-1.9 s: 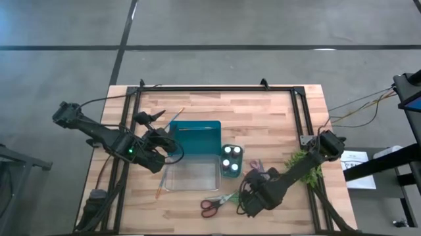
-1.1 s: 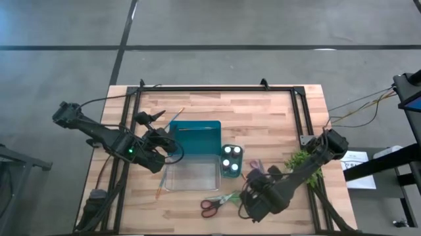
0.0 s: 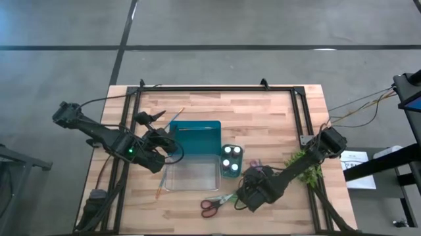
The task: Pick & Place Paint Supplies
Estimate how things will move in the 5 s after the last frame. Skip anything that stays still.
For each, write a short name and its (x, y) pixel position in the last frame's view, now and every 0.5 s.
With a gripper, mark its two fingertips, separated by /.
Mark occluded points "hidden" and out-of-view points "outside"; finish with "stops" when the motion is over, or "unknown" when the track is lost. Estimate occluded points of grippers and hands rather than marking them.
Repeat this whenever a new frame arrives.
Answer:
robot's right gripper: (245, 183)/(250, 178) (244, 179)/(248, 175) (248, 179)/(248, 179) (250, 178)/(250, 178) (249, 180)/(249, 180) (239, 186)/(241, 183) (236, 186)/(240, 181) (236, 183)/(239, 179) (237, 181)/(239, 178) (234, 184)/(237, 181) (240, 184)/(240, 184)

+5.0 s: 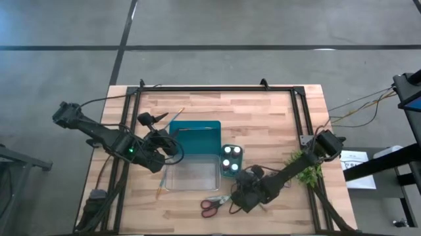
blue paintbrush: (252, 195) hidden hidden hidden (207, 132) (200, 132) (201, 129) (195, 134) stops
robot's right gripper: (240, 184)/(240, 184) (245, 179)/(245, 178) (227, 156)/(228, 155) (198, 129)/(198, 129) (192, 121)/(192, 120) (186, 124)/(186, 124) (187, 120)/(187, 119) (189, 124)/(190, 117) (216, 150)/(218, 140) (232, 148)/(236, 140) (245, 143)/(246, 143)

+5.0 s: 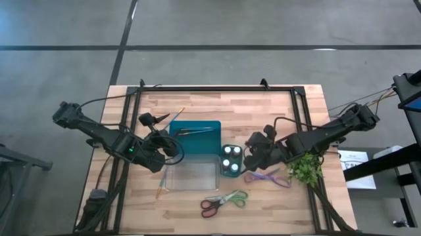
robot's right gripper: (245, 143)/(246, 143) (251, 151)/(251, 151) (246, 153)/(246, 153) (244, 151)/(244, 150) (242, 149)/(243, 149) (242, 150)/(242, 150) (244, 153)/(244, 153) (245, 170)/(245, 170) (237, 182)/(237, 181) (236, 180)/(236, 180) (239, 177)/(239, 177)

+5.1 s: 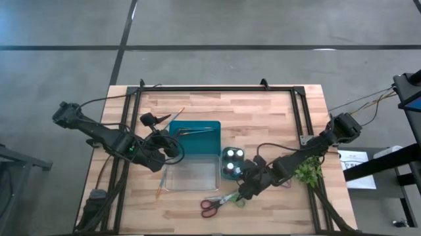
robot's left gripper: (171, 114)/(181, 129) (171, 114)/(181, 129) (172, 115)/(182, 129) (171, 114)/(182, 129) (167, 96)/(182, 107) (177, 69)/(188, 77) (189, 69)/(196, 77) (179, 73)/(186, 80) (178, 87)/(185, 93) (178, 98)/(186, 103) (181, 106)/(187, 111)
robot's right gripper: (240, 177)/(240, 177) (240, 174)/(240, 174) (239, 175)/(239, 175) (243, 155)/(243, 155) (248, 127)/(249, 127) (249, 118)/(249, 118) (250, 111)/(250, 110) (254, 92)/(254, 92) stops

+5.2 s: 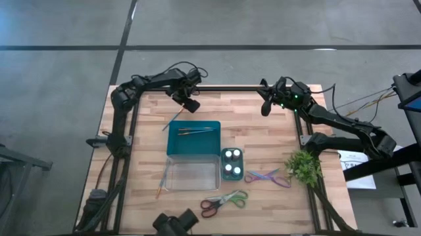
blue paintbrush: (174, 119) (174, 119) (174, 119) (174, 118) (174, 116) (177, 112) (185, 102) (190, 115) (194, 127) (196, 130) (198, 131)
robot's left gripper: (181, 105)/(186, 109) (181, 108)/(185, 111) (181, 107)/(185, 110) (181, 109)/(184, 111) (181, 112)/(181, 112) (186, 99)/(186, 99) (195, 90)/(195, 90) (203, 111)/(203, 111) (205, 119)/(205, 120) (202, 119)/(203, 124) (179, 119)/(182, 124)

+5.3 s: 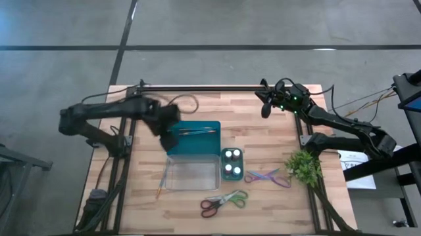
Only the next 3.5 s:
robot's left gripper: (167, 133)/(171, 139) (150, 172)/(155, 177) (147, 188)/(152, 193) (151, 194)/(156, 198) (153, 197)/(158, 201) (154, 195)/(159, 199) (153, 195)/(158, 198) (153, 195)/(154, 195)
robot's right gripper: (255, 93)/(255, 93) (250, 99)/(250, 99) (251, 103)/(251, 102) stops

